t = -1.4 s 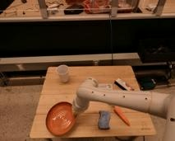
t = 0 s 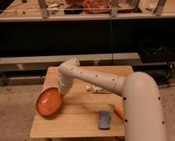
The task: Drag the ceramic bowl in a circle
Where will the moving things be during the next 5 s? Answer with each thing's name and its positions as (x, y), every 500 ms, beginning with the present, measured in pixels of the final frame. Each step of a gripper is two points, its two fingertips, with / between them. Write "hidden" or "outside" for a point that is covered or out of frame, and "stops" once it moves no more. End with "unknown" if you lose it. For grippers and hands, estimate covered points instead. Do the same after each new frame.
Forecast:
orange ceramic bowl: (49, 102) (57, 95) (65, 94) (72, 99) (72, 108) (64, 116) (54, 117) (50, 109) (53, 99) (64, 96) (73, 101)
robot's right gripper: (63, 97)/(62, 97) (71, 93)/(69, 93) (79, 94)/(78, 94) (86, 100)/(85, 100) (87, 109)/(85, 109) (79, 115)/(78, 115) (68, 113)/(66, 113) (64, 104)/(62, 104) (66, 95)/(65, 95) (77, 95)/(76, 95) (87, 102)/(86, 102)

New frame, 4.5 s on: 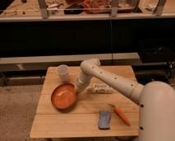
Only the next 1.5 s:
orange ceramic bowl: (64, 96) (73, 101) (76, 112) (68, 119)
robot's right gripper: (77, 95)/(76, 95) (87, 102)/(86, 102) (90, 112)/(89, 112) (82, 117)/(81, 117)

